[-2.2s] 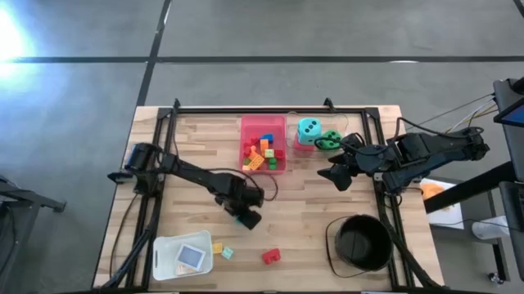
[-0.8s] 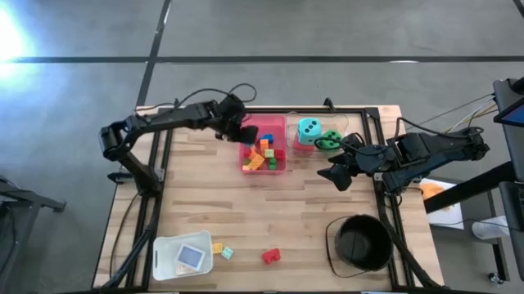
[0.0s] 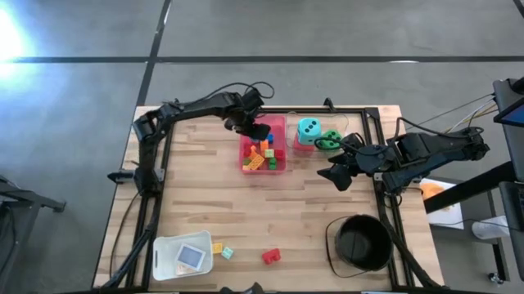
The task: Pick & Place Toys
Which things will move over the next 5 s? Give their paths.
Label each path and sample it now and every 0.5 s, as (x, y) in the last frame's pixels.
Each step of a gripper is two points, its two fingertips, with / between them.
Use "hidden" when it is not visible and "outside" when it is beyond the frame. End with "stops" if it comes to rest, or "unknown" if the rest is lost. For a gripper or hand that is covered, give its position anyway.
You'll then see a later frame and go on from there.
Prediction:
robot's left gripper: (253, 137)/(258, 139) (250, 137)/(256, 139) (247, 142)/(253, 144) (248, 145)/(255, 147) (251, 146)/(259, 147) (246, 147)/(262, 149) (246, 188)/(257, 200) (264, 226)/(273, 243) (275, 232)/(282, 252) (271, 241)/(277, 261) (272, 245)/(276, 265)

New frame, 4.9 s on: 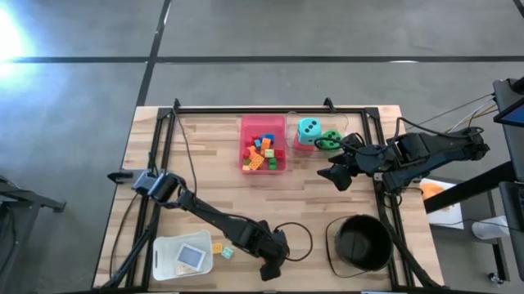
robot's left gripper: (271, 245)/(276, 265) (272, 244)/(275, 264) (272, 248)/(274, 263) (274, 254)/(274, 257) (277, 250)/(278, 253) (285, 245)/(286, 248) (282, 239)/(284, 241) (283, 221)/(286, 224) (279, 205)/(282, 207) (280, 199)/(283, 201) (280, 196)/(283, 197)

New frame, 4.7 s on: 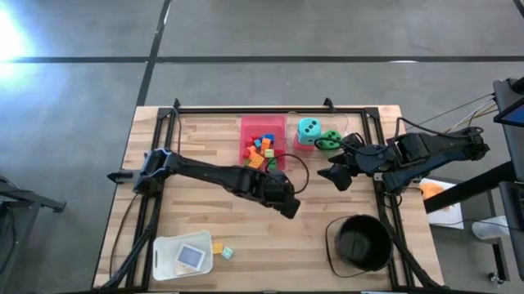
robot's left gripper: (280, 199)/(283, 200) (280, 192)/(283, 193) (276, 173)/(279, 174) (269, 148)/(272, 149) (257, 126)/(260, 126) (252, 131)/(255, 132) (252, 135)/(255, 135) (256, 135)/(259, 135) (254, 136)/(263, 137) (255, 134)/(268, 135) (258, 148)/(268, 157)

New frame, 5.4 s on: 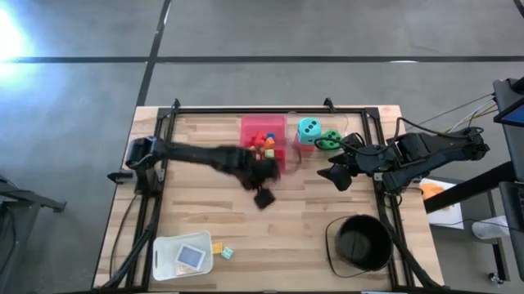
robot's left gripper: (257, 183)/(266, 195) (250, 224)/(252, 240) (240, 240)/(239, 257) (233, 242)/(229, 259) (232, 247)/(225, 263) (231, 245)/(224, 259) (234, 249)/(231, 256) (241, 244)/(240, 252) (255, 237)/(254, 245) (268, 229)/(268, 237) (274, 220)/(275, 227)

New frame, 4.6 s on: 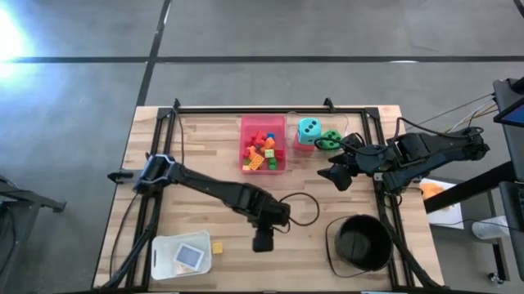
light blue toy block: hidden hidden hidden hidden hidden hidden (253, 133) (253, 135) (252, 139) (250, 143) (250, 145)
robot's left gripper: (270, 227)/(270, 235) (276, 216)/(277, 223) (274, 188)/(279, 194) (254, 152)/(260, 157) (249, 129)/(256, 131) (251, 126)/(257, 128) (252, 131)/(258, 132) (250, 135)/(256, 136) (249, 138)/(255, 140) (248, 142)/(254, 145) (247, 146)/(255, 149)

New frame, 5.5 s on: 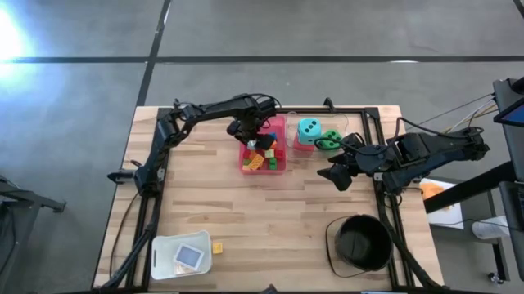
robot's left gripper: (247, 146)/(257, 151) (247, 146)/(258, 151) (247, 146)/(257, 153) (237, 165)/(242, 177) (233, 191)/(236, 205) (229, 219)/(229, 234) (222, 237)/(222, 253) (219, 250)/(222, 261) (224, 245)/(228, 255) (223, 245)/(227, 259) (222, 243)/(224, 258)

